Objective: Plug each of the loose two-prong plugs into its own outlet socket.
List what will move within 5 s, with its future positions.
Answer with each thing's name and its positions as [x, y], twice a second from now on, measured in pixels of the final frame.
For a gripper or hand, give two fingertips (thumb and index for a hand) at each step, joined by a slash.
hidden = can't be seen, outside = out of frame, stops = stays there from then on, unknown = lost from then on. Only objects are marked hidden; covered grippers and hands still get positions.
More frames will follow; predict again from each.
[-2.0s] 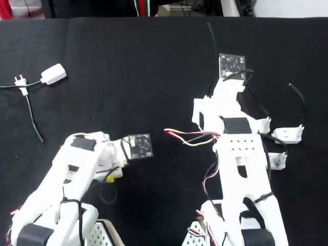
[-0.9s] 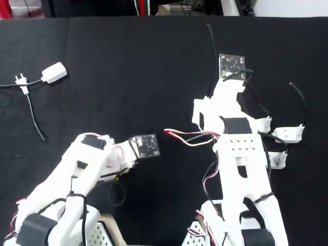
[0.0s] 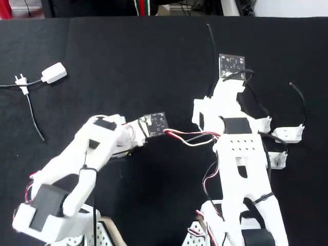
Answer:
white outlet socket with black cord: [122, 149] [127, 143] stops
white two-prong plug with black cord: [208, 100] [204, 101] [179, 105] [154, 109] [134, 118] [124, 128] [119, 138] [120, 140] hidden hidden hidden
left gripper: [129, 155]/[120, 141] [136, 150]/[126, 135] [125, 146]/[113, 137] [114, 141]/[101, 139] [114, 144]/[101, 144] [118, 151]/[106, 150] [116, 151]/[105, 151] [116, 151]/[105, 151] [104, 153]/[93, 153] [81, 155]/[72, 155] [82, 158]/[73, 157]
right gripper: [204, 104]/[212, 103] [200, 105]/[209, 104] [173, 108]/[183, 105] [146, 111]/[157, 107] [125, 118]/[137, 113] [115, 128]/[126, 123] [112, 138]/[122, 133] [115, 140]/[123, 134] [122, 139]/[131, 134] [133, 141]/[141, 136] [131, 140]/[140, 136]

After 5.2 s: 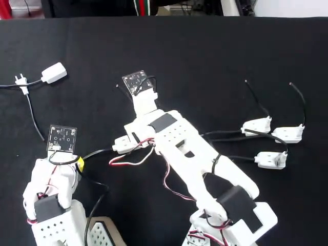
white outlet socket with black cord: [127, 143] [127, 143] [124, 145] [124, 145] [150, 134] [211, 118] [236, 114] stops
left gripper: [82, 158]/[73, 157] [82, 158]/[73, 157] [82, 158]/[74, 157] [83, 159]/[74, 157] [83, 159]/[74, 157] [83, 159]/[74, 157] [83, 159]/[74, 157] [79, 155]/[70, 154] [74, 149]/[65, 149] [60, 122]/[47, 120] [56, 88]/[43, 82]
right gripper: [131, 140]/[140, 136] [131, 140]/[140, 136] [128, 141]/[137, 136] [128, 141]/[137, 136] [156, 129]/[165, 125] [218, 112]/[227, 111] [241, 104]/[255, 105] [216, 98]/[231, 96] [174, 91]/[189, 86] [161, 103]/[175, 97] [165, 120]/[178, 114]

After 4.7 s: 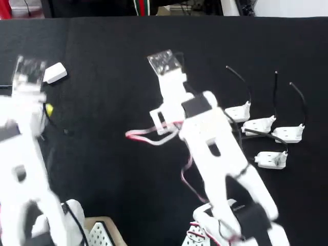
left gripper: [51, 106]/[36, 103] [59, 76]/[47, 68] [66, 86]/[51, 71] [61, 89]/[51, 74] [59, 85]/[49, 71] [48, 83]/[38, 71] [39, 84]/[30, 73] [46, 91]/[36, 75] [52, 93]/[43, 78] [57, 81]/[46, 71] [68, 73]/[50, 68]
right gripper: [163, 112]/[177, 107] [167, 126]/[179, 119] [165, 127]/[178, 121] stops

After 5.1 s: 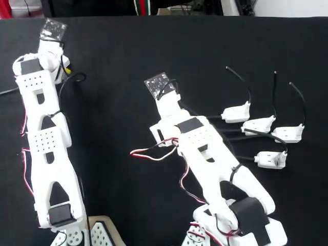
white outlet socket with black cord: [57, 73] [58, 74] [59, 74] [61, 73] [62, 73] [61, 74] [61, 74] [61, 75] [62, 76] [63, 78] [65, 81]
left gripper: [70, 71]/[51, 67] [72, 68]/[52, 67] [73, 69]/[54, 66] [70, 75]/[55, 67] [68, 80]/[56, 68] [68, 73]/[53, 65] [70, 62]/[52, 59] [70, 70]/[54, 63] [70, 77]/[55, 68] [71, 81]/[57, 72] [73, 80]/[58, 76]
human hand: outside [4, 234]/[8, 216] [24, 235]/[16, 224] [14, 241]/[9, 234] [9, 244]/[5, 240] outside outside outside outside outside outside

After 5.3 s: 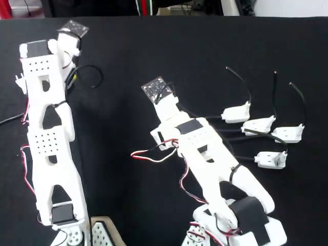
white outlet socket with black cord: [66, 83] [64, 86] [65, 87] [69, 93] [74, 101] [79, 117] [82, 145] [83, 158] stops
left gripper: [75, 80]/[59, 78] [76, 85]/[58, 80] [77, 87]/[59, 81] [79, 93]/[63, 87] [83, 101]/[69, 95] [88, 116]/[73, 111] [93, 144]/[77, 138] [91, 155]/[75, 149] [80, 160]/[65, 155] [62, 177]/[48, 172] [44, 195]/[31, 189]
right gripper: [165, 132]/[178, 126] [165, 132]/[178, 126] [165, 132]/[178, 126] [165, 132]/[178, 126] [170, 129]/[183, 123] [174, 128]/[187, 123] [175, 129]/[188, 123] [163, 130]/[176, 124] [137, 132]/[148, 125] [99, 135]/[109, 126] [61, 138]/[70, 127]

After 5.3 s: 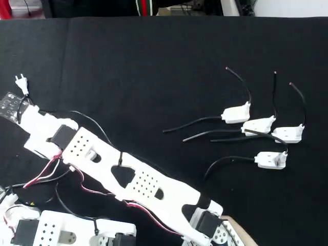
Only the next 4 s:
right gripper: [38, 140]/[47, 128] [38, 141]/[46, 130] [38, 140]/[44, 132] [38, 138]/[43, 131] [37, 136]/[41, 130] [36, 136]/[40, 130] [35, 134]/[40, 130] stops

